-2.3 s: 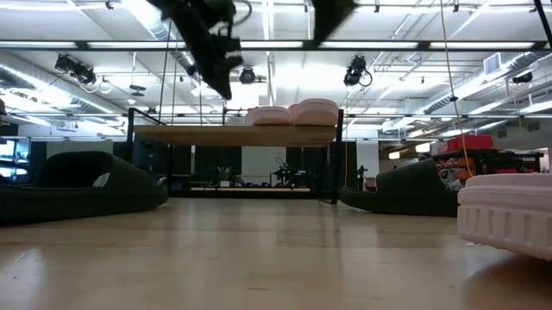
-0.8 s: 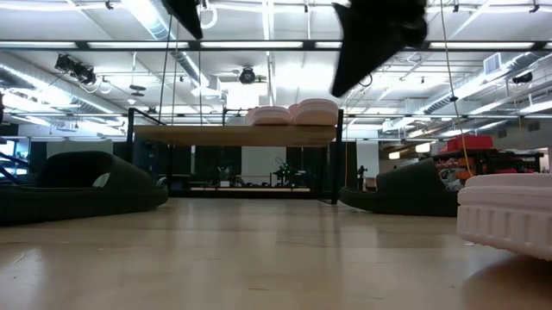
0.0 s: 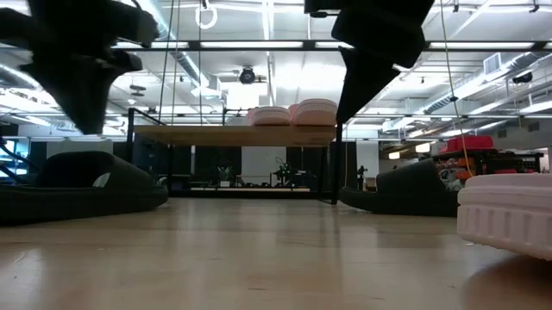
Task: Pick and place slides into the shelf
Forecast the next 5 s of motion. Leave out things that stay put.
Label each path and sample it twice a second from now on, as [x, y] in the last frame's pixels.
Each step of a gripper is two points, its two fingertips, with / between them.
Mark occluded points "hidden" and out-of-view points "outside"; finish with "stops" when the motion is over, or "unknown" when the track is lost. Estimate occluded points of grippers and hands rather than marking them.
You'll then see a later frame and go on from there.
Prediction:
black slide sandal: [76, 191] [77, 190] [77, 189] [82, 169] [143, 81] [181, 74] [188, 105] [181, 111] [175, 116] [172, 117] [170, 117]
robot's left gripper: [99, 132]/[90, 133] [119, 123]/[97, 126] [104, 161]/[87, 169] [120, 152]/[119, 153] [181, 23]/[181, 23] [190, 73]/[190, 73] [203, 101]/[202, 102] [189, 110]/[189, 111] [183, 110]/[182, 113] [172, 105]/[170, 111] [180, 86]/[176, 95]
robot's right gripper: [340, 118]/[341, 116] [338, 120]/[338, 119] [338, 120]/[338, 119] [338, 120]/[338, 119] [336, 120]/[337, 119] [327, 122]/[328, 121] stops

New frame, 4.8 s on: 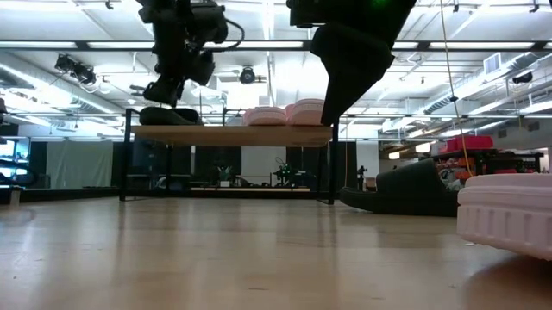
black slide sandal: [414, 191] [414, 191] [414, 191] [412, 191] [419, 185] [394, 111] [318, 22] [286, 51] [253, 80] [235, 97] [238, 96]
pink slide sandal: [509, 214] [509, 214] [503, 202] [500, 196] [506, 214] stops
robot's left gripper: [179, 100]/[175, 107] [184, 64]/[185, 70] [207, 34]/[209, 31] [205, 29]/[205, 26] [205, 29]/[205, 26] [201, 18]/[202, 13] outside outside outside outside outside
robot's right gripper: [325, 121]/[326, 120] [368, 138]/[367, 138] [466, 148]/[461, 145] [424, 165]/[412, 154] [398, 174]/[391, 167] [366, 81]/[365, 80] outside [232, 21]/[233, 21] [233, 80]/[234, 80] [243, 88]/[244, 88] [239, 92]/[246, 92]

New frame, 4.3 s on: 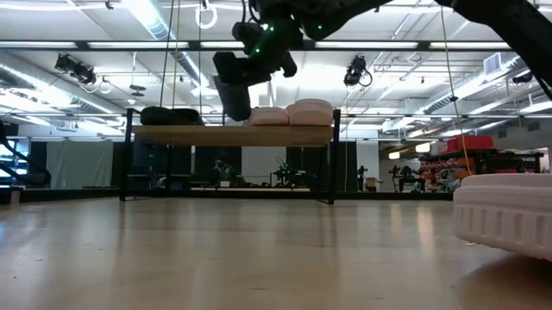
wooden shelf with black frame: [231, 153] [233, 154] [236, 154] [238, 154] stops
robot's left gripper: outside outside outside [165, 24]/[170, 28] [179, 43]/[184, 46] [192, 92]/[193, 92] [208, 103]/[208, 103] [217, 103]/[217, 103] [222, 99]/[222, 99] [226, 94]/[226, 94] [202, 92]/[203, 92]
robot's right gripper: [242, 85]/[243, 85] [242, 92]/[246, 92] [237, 90]/[246, 90] [237, 78]/[246, 79] [237, 85]/[246, 87] [239, 95]/[243, 95] [229, 95]/[229, 95] [223, 90]/[223, 90] [229, 94]/[229, 94] [233, 90]/[233, 90] [264, 91]/[264, 91]

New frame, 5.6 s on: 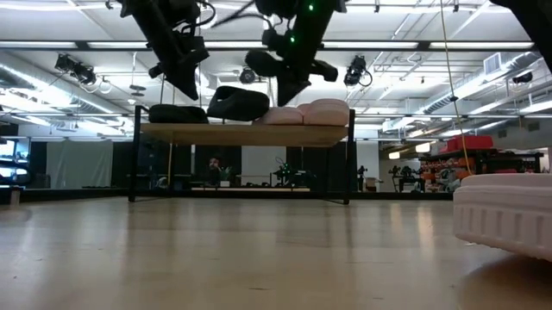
black slide sandal: [238, 104] [236, 106] [233, 110] [231, 111] stops
robot's left gripper: [198, 99]/[198, 99] [206, 114]/[206, 114] [218, 114]/[218, 114] [206, 116]/[206, 116] [215, 89]/[215, 89] [213, 71]/[214, 71] [217, 69]/[217, 69] [226, 59]/[227, 59] [237, 105]/[237, 105] [236, 126]/[236, 126] [237, 132]/[237, 132]
robot's right gripper: [279, 105]/[279, 105] [269, 119]/[269, 119] [249, 104]/[250, 104] [243, 105]/[243, 105] [245, 94]/[245, 94] [251, 113]/[251, 113] [240, 104]/[240, 104] [243, 111]/[243, 111] [232, 97]/[232, 97] [266, 56]/[266, 56] [287, 66]/[287, 66]

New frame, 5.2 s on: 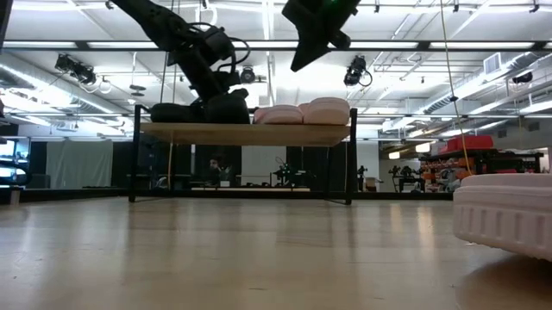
robot's left gripper: [236, 137]/[236, 136] [232, 124]/[232, 124] [217, 87]/[218, 87] [150, 38]/[150, 38] [72, 24]/[71, 22] outside outside outside outside outside outside
robot's right gripper: [292, 70]/[292, 70] [292, 71]/[292, 71] [291, 71]/[291, 71] [371, 114]/[371, 113] [358, 77]/[358, 76] [362, 77]/[362, 77] [355, 91]/[355, 90] [344, 103]/[344, 103] [346, 105]/[346, 105] [368, 135]/[368, 135] [370, 137]/[370, 137]

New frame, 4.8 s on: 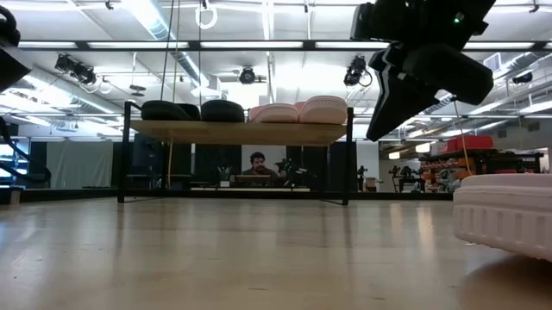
pink slide sandal: hidden [43, 151] [133, 163] [147, 183] [150, 188] [153, 186] [156, 186] [164, 186] [181, 186] [190, 186] [190, 186]
robot's left gripper: outside [8, 115]/[8, 115] [179, 123]/[179, 123] [164, 170]/[164, 173] [177, 165]/[178, 174] [182, 148]/[192, 153] [130, 173]/[131, 174] [129, 203]/[130, 204] [174, 205]/[175, 205] [194, 167]/[195, 167] [214, 116]/[215, 116]
robot's right gripper: [370, 137]/[369, 137] [364, 138]/[364, 137] [359, 139]/[359, 138] [358, 137]/[358, 137] [357, 136]/[357, 136] [358, 137]/[358, 137] [361, 138]/[361, 138] [358, 140]/[358, 139] [356, 141]/[356, 141] [382, 128]/[382, 128] outside

